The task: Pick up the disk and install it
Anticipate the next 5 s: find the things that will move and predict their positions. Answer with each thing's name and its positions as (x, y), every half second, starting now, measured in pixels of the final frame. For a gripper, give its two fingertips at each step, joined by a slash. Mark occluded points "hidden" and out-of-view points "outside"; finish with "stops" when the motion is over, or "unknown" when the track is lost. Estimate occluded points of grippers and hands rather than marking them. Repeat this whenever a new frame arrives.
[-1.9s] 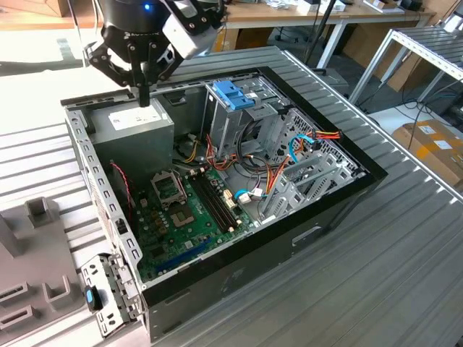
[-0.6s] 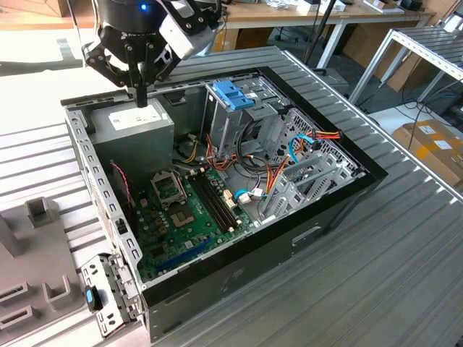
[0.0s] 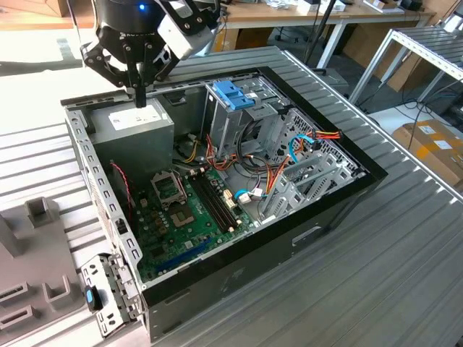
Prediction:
gripper: (140, 106)/(140, 106) (139, 106)/(139, 106) (138, 107)/(138, 107) (137, 107)/(137, 107) (136, 107)/(135, 107) (134, 107)/(134, 107) (133, 108)/(133, 108) (132, 108)/(131, 108) stops

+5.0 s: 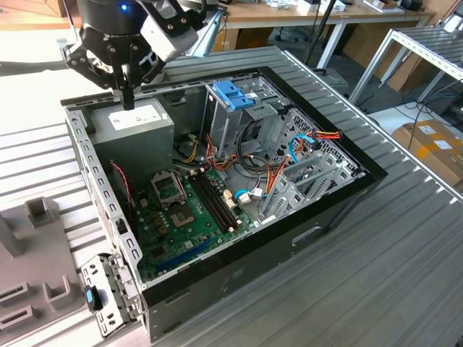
gripper: (129, 109)/(128, 109) (127, 109)/(127, 109) (127, 109)/(126, 109) (126, 109)/(125, 109) (125, 109)/(124, 109) (123, 110)/(123, 110) (122, 110)/(122, 110) (120, 110)/(120, 110) (119, 111)/(118, 111) stops

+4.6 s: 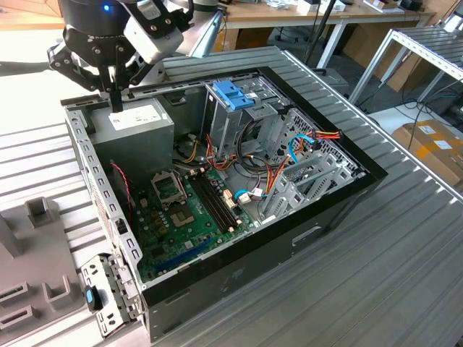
gripper: (117, 111)/(117, 111) (116, 111)/(116, 111) (115, 111)/(115, 111) (114, 112)/(113, 112) (112, 112)/(112, 112) (110, 112)/(109, 113) (108, 113)/(108, 113) (106, 113)/(106, 113) (105, 114)/(104, 114) (103, 114)/(102, 114) (100, 115)/(99, 115)

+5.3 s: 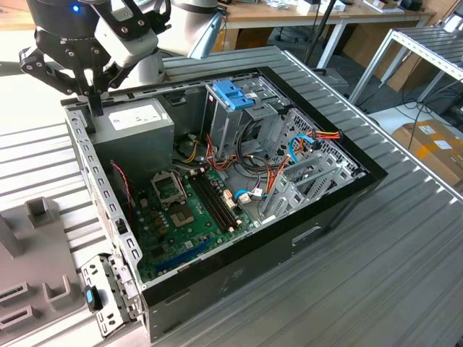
gripper: (97, 115)/(97, 115) (95, 116)/(94, 116) (93, 116)/(92, 116) (91, 116)/(90, 117) (89, 117)/(88, 117) (87, 117)/(87, 117) (85, 118)/(85, 118) (83, 118)/(83, 118) (81, 118)/(81, 119) stops

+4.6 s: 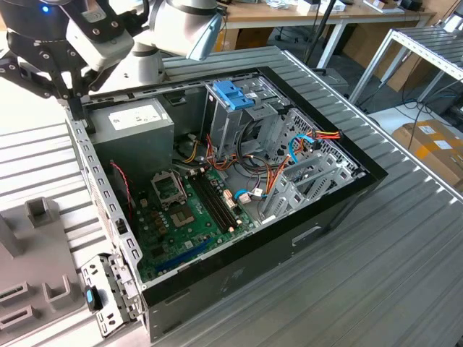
gripper: (79, 119)/(79, 119) (78, 119)/(77, 119) (76, 120)/(75, 120) (74, 120)/(73, 120) (72, 120)/(72, 120) (71, 121)/(70, 121) (69, 121)/(69, 121) (68, 121)/(67, 121) (67, 122)/(66, 122) (65, 122)/(64, 122) (62, 122)/(62, 123)

